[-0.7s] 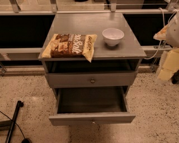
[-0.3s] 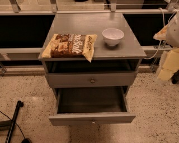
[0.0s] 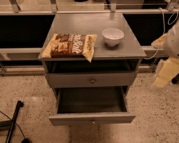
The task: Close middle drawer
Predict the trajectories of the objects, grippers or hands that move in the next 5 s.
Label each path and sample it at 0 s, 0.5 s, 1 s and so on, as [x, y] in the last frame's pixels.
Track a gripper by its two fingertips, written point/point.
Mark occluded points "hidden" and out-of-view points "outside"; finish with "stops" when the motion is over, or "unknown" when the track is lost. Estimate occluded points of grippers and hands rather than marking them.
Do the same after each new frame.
robot gripper: [152, 44]/[153, 88] [141, 67]/[140, 110] [131, 76]/[130, 117] [121, 80]/[118, 119] [106, 88]/[101, 125] [103, 91]/[100, 127] [105, 94]/[101, 130] [109, 100]/[105, 132] [112, 108]/[110, 134] [109, 122]/[108, 130] [108, 131]/[108, 133]

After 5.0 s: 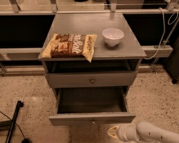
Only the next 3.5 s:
gray drawer with round knob: [92, 106] [92, 106] [92, 101] [92, 96] [92, 95] [91, 93] [91, 90] [91, 88]
robot gripper: [108, 131]/[108, 133] [109, 124]/[108, 125] [108, 117]/[108, 118] [107, 112]/[107, 113] [106, 110]/[105, 111] [103, 106]/[102, 107] [100, 101]/[100, 102] [99, 98]/[98, 99]

